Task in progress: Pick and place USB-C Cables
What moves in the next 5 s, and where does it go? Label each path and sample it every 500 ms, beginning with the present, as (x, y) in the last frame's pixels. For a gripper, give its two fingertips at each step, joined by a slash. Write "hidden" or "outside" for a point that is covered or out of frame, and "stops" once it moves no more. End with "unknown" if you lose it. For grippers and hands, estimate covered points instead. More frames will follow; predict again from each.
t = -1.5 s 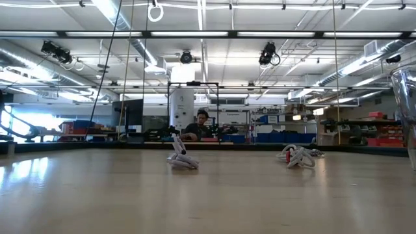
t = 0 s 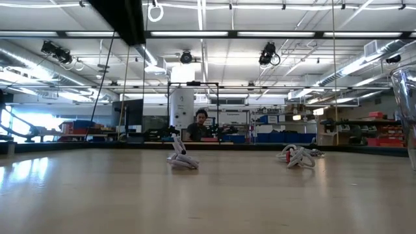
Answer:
white coiled cable with black tie: (183, 157) (183, 157) (183, 157) (177, 137) (163, 85) (148, 34) hidden hidden hidden hidden hidden
robot's left gripper: (140, 46)/(132, 49) (178, 125)/(169, 128) (184, 133)/(176, 135) (184, 167)/(168, 174) (191, 171)/(186, 174) (165, 96)/(165, 96) outside outside outside outside outside

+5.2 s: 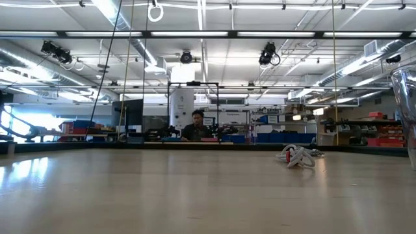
robot's left gripper: outside outside outside outside outside outside outside (190, 6)/outside (193, 4)/outside stops

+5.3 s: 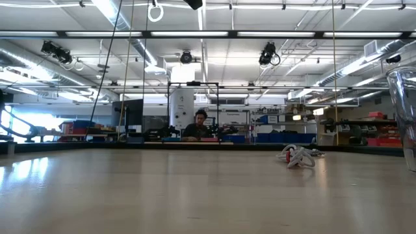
white coiled cable with black tie: hidden hidden hidden hidden hidden hidden (386, 144) (250, 140) (217, 143) (218, 147) (191, 140)
clear plastic bin: (406, 116) (406, 116) (406, 116) (407, 119) (401, 123) (393, 124) (362, 98) (271, 96) (247, 102) (244, 107) (228, 97)
green braided cable: hidden hidden hidden hidden hidden hidden hidden (248, 164) (267, 171) (291, 179) (260, 162)
red braided cable: hidden hidden hidden hidden hidden hidden hidden (302, 162) (326, 161) (358, 159) (336, 149)
robot's left gripper: (195, 4)/outside (191, 7)/outside (183, 14)/(180, 3) (183, 14)/(180, 3) (183, 14)/(181, 3) (161, 26)/(158, 18) (145, 30)/(143, 24) (131, 31)/(127, 25) (70, 29)/(62, 27) outside (134, 2)/outside
robot's right gripper: outside outside/(408, 41) outside/(400, 78) outside outside outside (370, 101)/(370, 101) (323, 95)/(323, 95) (314, 96)/(314, 96) (329, 108)/(329, 108) (327, 107)/(327, 107)

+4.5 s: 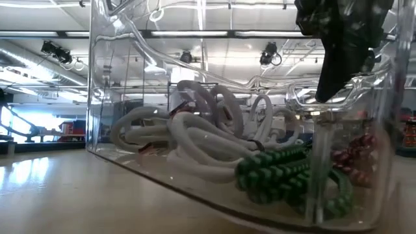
white coiled cable with black tie: (218, 147) (191, 140) (164, 133) (148, 123) (161, 101) (175, 85) (183, 96) (181, 126) (175, 144) (178, 137) (180, 133)
clear plastic bin: (244, 107) (228, 97) (212, 87) (192, 81) (183, 70) (191, 62) (200, 77) (199, 105) (195, 118) (199, 113) (202, 111)
green braided cable: (291, 179) (260, 162) (228, 146) (195, 134) (191, 112) (200, 91) (201, 101) (197, 132) (194, 148) (199, 138) (201, 134)
red braided cable: (358, 159) (336, 149) (314, 138) (271, 129) (238, 116) (233, 107) (233, 115) (232, 133) (234, 145) (240, 141) (241, 137)
robot's left gripper: outside (134, 2)/outside (149, 41)/(133, 40) (104, 41)/(103, 41) (130, 40)/(129, 40) (148, 32)/(148, 31) (166, 50)/(165, 50) (151, 106)/(150, 106) (142, 113)/(142, 113) (155, 106)/(152, 105) (159, 99)/(153, 98)
robot's right gripper: (329, 108)/(329, 108) (327, 107)/(327, 107) (320, 100)/(320, 100) (272, 62)/(272, 62) (241, 75)/(241, 75) (233, 84)/(233, 84) (236, 93)/(236, 93) (243, 99)/(243, 99) (237, 117)/(237, 117) (234, 119)/(236, 120) (233, 118)/(237, 120)

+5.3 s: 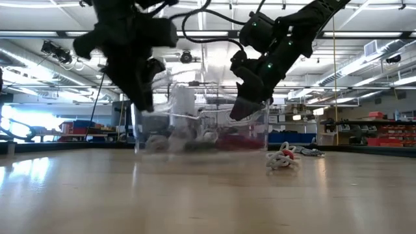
white coiled cable with black tie: (178, 142) (180, 148) (176, 151) (176, 151) (179, 151) (182, 151) stops
clear plastic bin: (200, 118) (194, 122) (191, 124) (191, 124) (194, 124) (196, 124) (198, 124) stops
green braided cable: (199, 146) (197, 152) (194, 155) (194, 155) (198, 155) (201, 154) stops
red braided cable: (238, 142) (232, 146) (229, 151) (229, 151) (231, 150) (233, 150) stops
robot's left gripper: (154, 109)/(148, 109) (155, 114)/(148, 115) (151, 117)/(144, 118) (155, 111)/(149, 111) (162, 80)/(156, 78) outside outside outside outside outside (164, 16)/(169, 12)
robot's right gripper: (230, 116)/(236, 118) (223, 108)/(228, 111) (225, 101)/(230, 103) (228, 104)/(234, 106) (229, 105)/(235, 107) (244, 115)/(248, 116) (243, 109)/(248, 111) (237, 103)/(243, 105) (239, 104)/(240, 104) (245, 104)/(245, 104) (243, 97)/(243, 97)

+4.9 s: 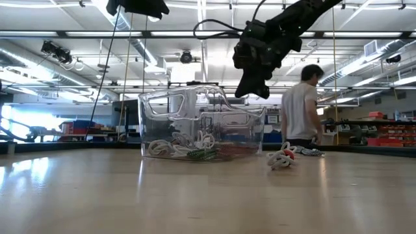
clear plastic bin: (202, 125) (202, 125) (202, 125) (202, 125) (202, 125) (204, 125) (208, 124) (212, 124) stops
red braided cable: (235, 150) (235, 150) (235, 150) (235, 150) (236, 150) (237, 150) (241, 151) (245, 151) stops
robot's left gripper: (162, 15)/(168, 11) (165, 20)/(170, 17) (164, 24)/(170, 22) (163, 29)/(168, 27) (163, 29)/(168, 27) (163, 29)/(168, 28) (163, 29)/(168, 28) (164, 30)/(170, 28) (163, 33)/(168, 32) (166, 36)/(170, 34) (166, 39)/(170, 36)
robot's right gripper: (237, 94)/(237, 94) (254, 85)/(255, 85) (229, 87)/(229, 87) (195, 84)/(195, 84) (196, 107)/(196, 107) (212, 112)/(212, 112) (235, 114)/(235, 114) (248, 85)/(248, 85) (280, 67)/(282, 68) (296, 113)/(301, 115) (299, 142)/(310, 143)

